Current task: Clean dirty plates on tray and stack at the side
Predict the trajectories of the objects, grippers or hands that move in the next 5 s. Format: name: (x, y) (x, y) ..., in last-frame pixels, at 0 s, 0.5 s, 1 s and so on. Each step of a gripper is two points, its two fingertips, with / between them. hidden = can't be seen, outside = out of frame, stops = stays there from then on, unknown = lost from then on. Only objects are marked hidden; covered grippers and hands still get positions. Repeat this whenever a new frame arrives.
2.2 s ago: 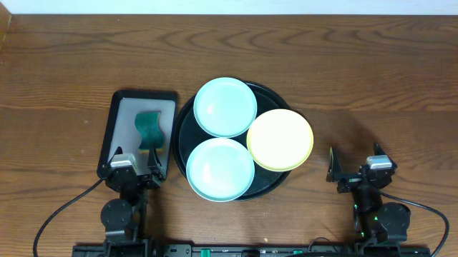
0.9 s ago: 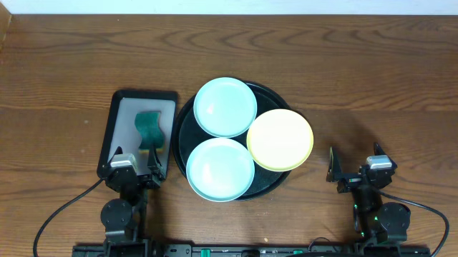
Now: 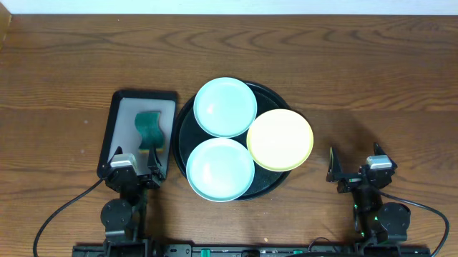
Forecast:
robot's left gripper: (122, 149)/(152, 145) (122, 149)/(152, 145) (122, 149)/(152, 145) (122, 149)/(152, 145) (122, 149)/(152, 145) (122, 149)/(152, 145) (119, 150)/(150, 146) (102, 142)/(146, 136) (123, 138)/(158, 131) (129, 145)/(158, 139) (129, 144)/(157, 138)
robot's right gripper: (331, 147)/(371, 143) (331, 147)/(371, 143) (331, 147)/(371, 143) (331, 147)/(371, 143) (331, 147)/(371, 143) (326, 152)/(364, 145) (330, 133)/(370, 123) (316, 117)/(349, 110) (326, 130)/(345, 129) (321, 130)/(339, 131) (308, 138)/(317, 137)

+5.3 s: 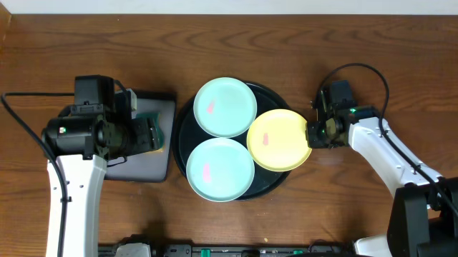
green and yellow sponge: (150, 131) (150, 131) (150, 131) (150, 131) (150, 131) (150, 131) (150, 131) (143, 127) (137, 122) stops
robot's left gripper: (130, 142)/(158, 137) (129, 138)/(155, 132) (131, 132)/(156, 125) (137, 132)/(159, 125) (141, 136)/(161, 129) (142, 139)/(161, 132) (142, 140)/(160, 134) (149, 138)/(152, 137) (131, 119)/(134, 117) (132, 122)/(135, 121) (136, 124)/(138, 123)

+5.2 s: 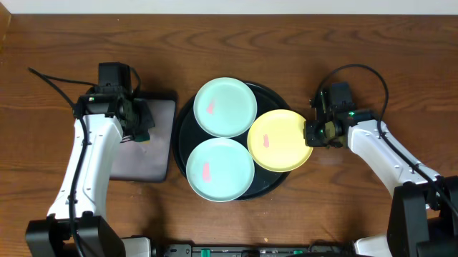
green and yellow sponge: (140, 123) (140, 123) (140, 123) (143, 130) (143, 130) (143, 127) (142, 124) (140, 120) (136, 115) (138, 108) (170, 102)
robot's left gripper: (137, 125)/(139, 125) (137, 126)/(139, 125) (137, 126)/(139, 125) (139, 133)/(141, 132) (140, 136)/(142, 135) (140, 135)/(142, 134) (139, 128)/(142, 127) (137, 115)/(139, 115) (130, 107)/(132, 106) (135, 110)/(137, 109) (165, 105)/(167, 105)

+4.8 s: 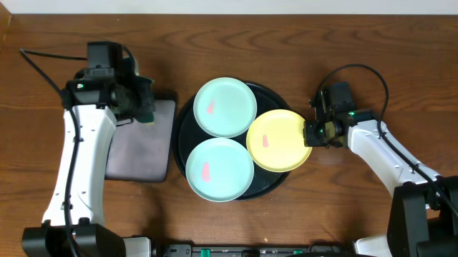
green and yellow sponge: (144, 101) (210, 103) (241, 118) (257, 127) (259, 130) (260, 132) (261, 133) (262, 133) (264, 134) (267, 134) (274, 134)
robot's left gripper: (144, 104)/(147, 103) (214, 105)/(216, 105) (254, 125)/(257, 125) (254, 126)/(256, 126) (255, 128)/(257, 129) (256, 128)/(259, 128) (255, 135)/(260, 135) (253, 135)/(263, 135) (258, 135)/(260, 135) (261, 139)/(263, 139) (280, 137)/(282, 137)

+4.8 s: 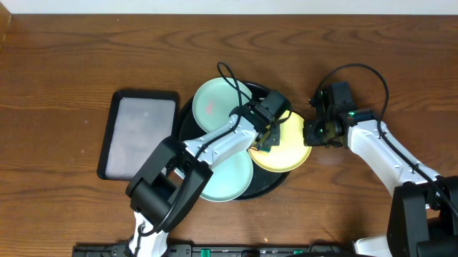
green and yellow sponge: (268, 134) (283, 133) (272, 134) (268, 137) (281, 138) (287, 133) (277, 135) (267, 137) (268, 136) (277, 139) (271, 141)
robot's left gripper: (267, 138)/(269, 138) (284, 138)/(286, 138) (269, 135)/(271, 135) (264, 143)/(266, 143) (283, 144)/(285, 144) (285, 135)/(287, 136) (260, 135)/(263, 135) (258, 137)/(260, 137) (259, 140)/(261, 140) (282, 141)/(284, 141) (264, 142)/(266, 142)

